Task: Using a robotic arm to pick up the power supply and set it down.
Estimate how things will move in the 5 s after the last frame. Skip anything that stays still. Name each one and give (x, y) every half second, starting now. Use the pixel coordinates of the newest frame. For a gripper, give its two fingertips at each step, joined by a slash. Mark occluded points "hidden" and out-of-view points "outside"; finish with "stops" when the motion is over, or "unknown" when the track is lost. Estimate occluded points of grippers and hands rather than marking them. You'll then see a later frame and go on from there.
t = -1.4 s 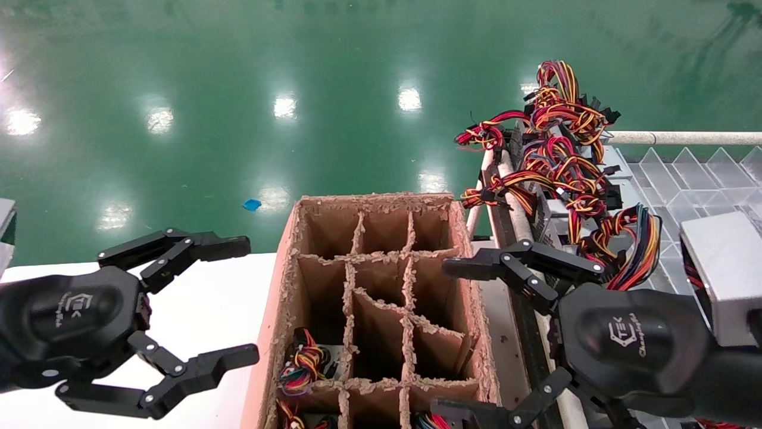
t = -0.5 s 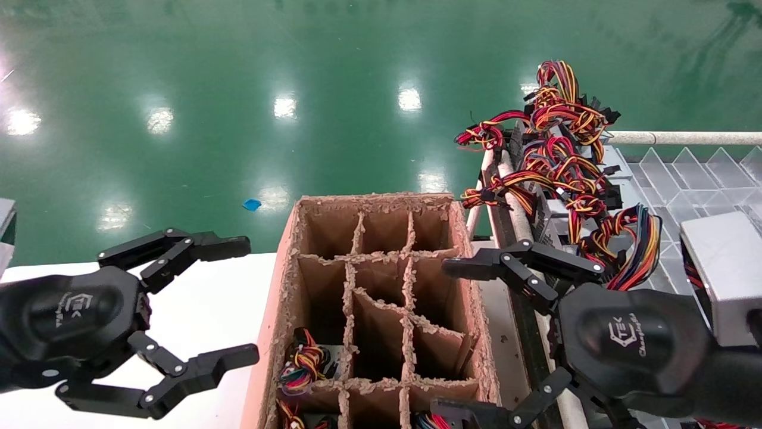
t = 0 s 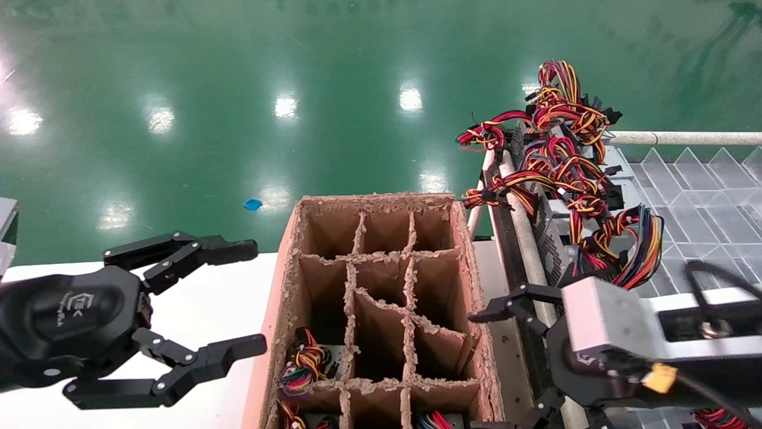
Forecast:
robot's left gripper: (257, 343)/(253, 246) (268, 323)/(263, 258) (274, 299)/(272, 277) (274, 290)/(273, 285) stops
robot's right gripper: outside/(466, 357) outside/(456, 411) outside/(454, 416) outside/(447, 407) outside/(446, 420) outside/(443, 421) outside outside outside outside outside

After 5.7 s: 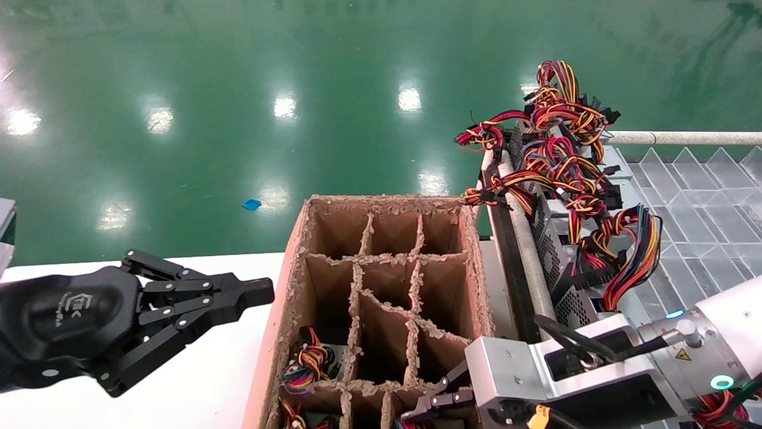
grey power supply with coloured cables: (433, 428) (431, 428) (417, 428) (429, 364) (511, 303) (640, 245) (740, 205) (726, 240) (711, 275) (703, 302) (705, 309)
robot's right gripper: outside outside outside (435, 321)/(434, 310) (535, 102)/(536, 91) outside outside outside outside outside outside

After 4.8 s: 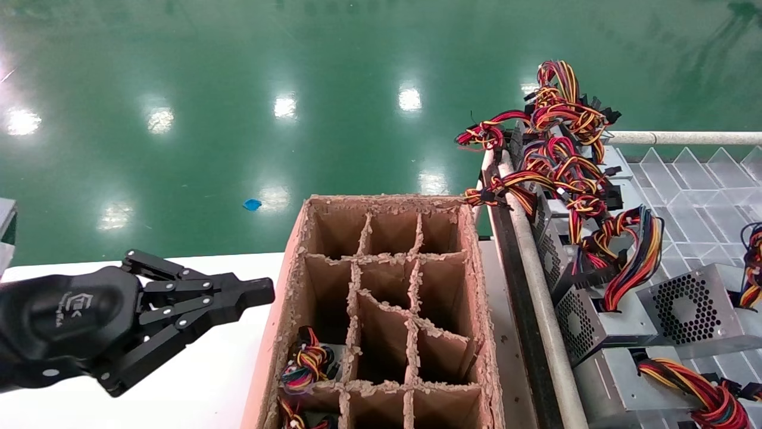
grey power supply with coloured cables: (705, 311) (705, 306) (708, 292) (707, 323) (702, 329) (695, 329) (683, 324) (674, 325) stops
robot's right gripper: outside outside outside outside outside outside (738, 278)/(738, 270) (722, 270)/(722, 260) (678, 259)/(677, 228) (615, 289)/(609, 223) (535, 339)/(524, 251)

